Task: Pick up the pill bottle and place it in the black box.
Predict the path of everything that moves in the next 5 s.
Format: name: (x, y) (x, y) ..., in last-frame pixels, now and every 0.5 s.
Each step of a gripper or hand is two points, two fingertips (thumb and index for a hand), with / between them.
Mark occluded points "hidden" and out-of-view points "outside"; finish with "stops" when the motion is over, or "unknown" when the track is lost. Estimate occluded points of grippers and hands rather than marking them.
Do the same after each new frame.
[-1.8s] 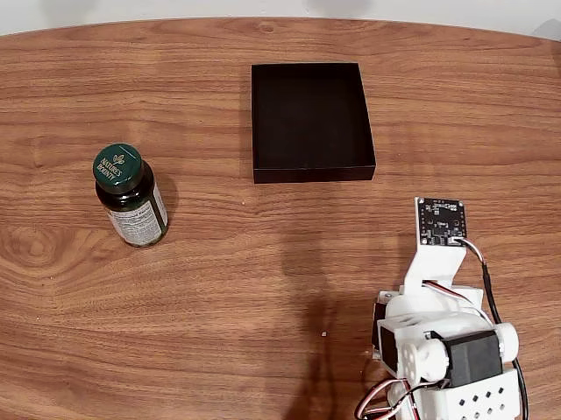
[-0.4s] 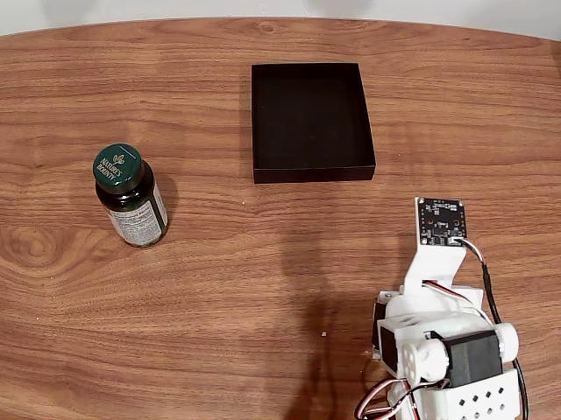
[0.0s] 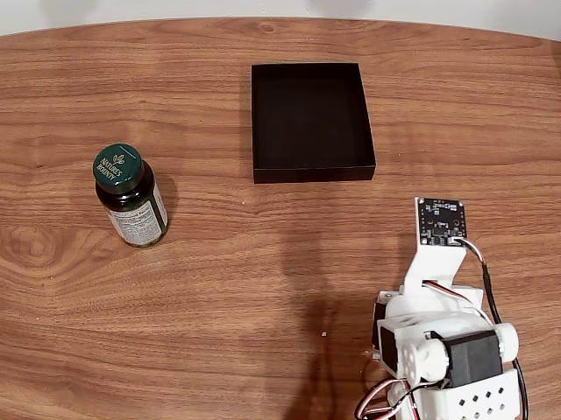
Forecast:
green-capped pill bottle: (131, 195) (131, 195) (131, 195) (131, 195) (131, 195) (131, 195) (131, 195) (131, 195) (131, 194) (131, 186) (131, 178)
gripper: (399, 205)/(399, 205) (399, 205)/(399, 205) (383, 207)/(383, 207) (373, 208)/(374, 214) (336, 142)/(315, 196) (266, 126)/(235, 178) (255, 124)/(233, 164) (231, 130)/(221, 168) (206, 132)/(198, 169) (191, 102)/(187, 134) (174, 100)/(174, 125)

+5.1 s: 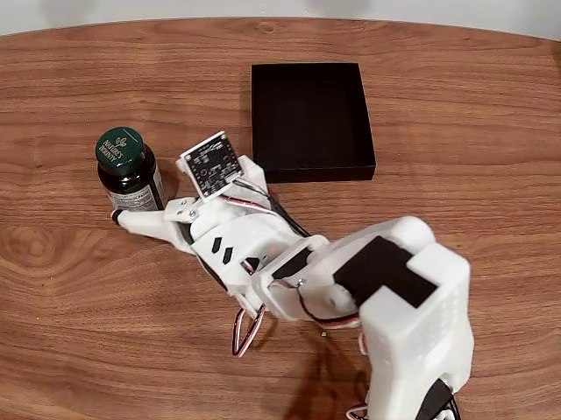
green-capped pill bottle: (131, 177) (130, 177) (130, 173) (133, 163) (160, 142) (224, 104) (287, 65) (333, 51) (345, 62) (331, 73) (328, 68)
gripper: (167, 106)/(167, 130) (146, 123)/(147, 150) (139, 111)/(138, 138) (140, 104)/(143, 123) (143, 99)/(144, 115) (162, 76)/(160, 94) (283, 13)/(279, 29) (369, 5)/(365, 18) (379, 22)/(373, 34) (365, 34)/(358, 45) (360, 32)/(354, 45)

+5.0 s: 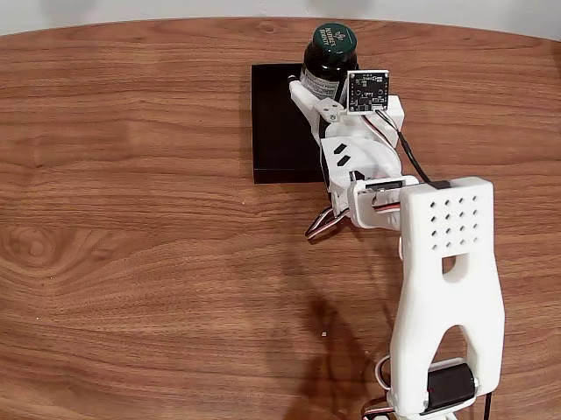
green-capped pill bottle: (328, 68) (317, 74) (318, 80) stops
gripper: (360, 32)/(354, 45) (350, 41)/(341, 62) (354, 52)/(340, 82) (351, 47)/(336, 78) (388, 45)/(380, 75) (397, 86)/(394, 112) (408, 117)/(412, 141) (403, 175)/(403, 176) (415, 192)/(415, 192) (395, 205)/(395, 205) (394, 205)/(394, 205)

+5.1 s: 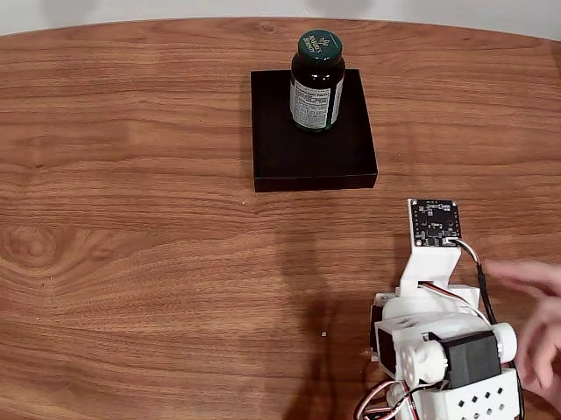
human hand with ring: (522, 378)/(484, 265) (514, 376)/(451, 272) (511, 372)/(446, 278) (509, 373)/(441, 279) (513, 382)/(455, 292) (521, 396)/(480, 313) outside outside outside outside outside
gripper: (394, 205)/(394, 205) (394, 205)/(394, 205) (392, 206)/(392, 206) (393, 206)/(393, 206) (394, 206)/(394, 206) (392, 206)/(392, 206) (391, 205)/(391, 205) (406, 203)/(406, 203) (411, 203)/(411, 203) stops

